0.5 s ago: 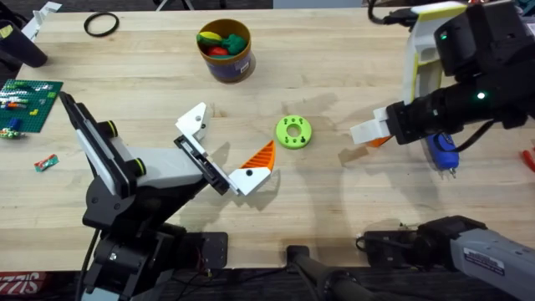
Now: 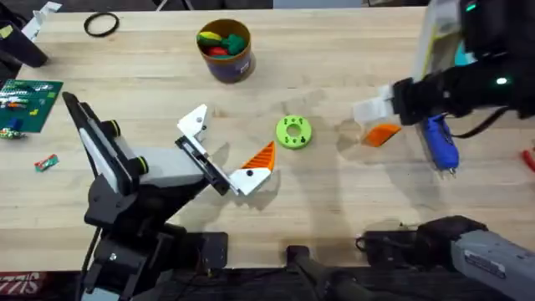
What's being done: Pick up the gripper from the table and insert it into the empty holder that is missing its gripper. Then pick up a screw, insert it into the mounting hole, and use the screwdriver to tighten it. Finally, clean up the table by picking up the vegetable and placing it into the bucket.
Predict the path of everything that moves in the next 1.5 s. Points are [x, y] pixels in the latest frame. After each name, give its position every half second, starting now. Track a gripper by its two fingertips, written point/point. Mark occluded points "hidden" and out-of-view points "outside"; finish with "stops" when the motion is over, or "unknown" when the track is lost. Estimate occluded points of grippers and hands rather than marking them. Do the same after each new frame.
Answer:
right gripper: [360, 135]/[418, 113] [367, 142]/[427, 121] [370, 144]/[419, 121] [368, 145]/[402, 128]

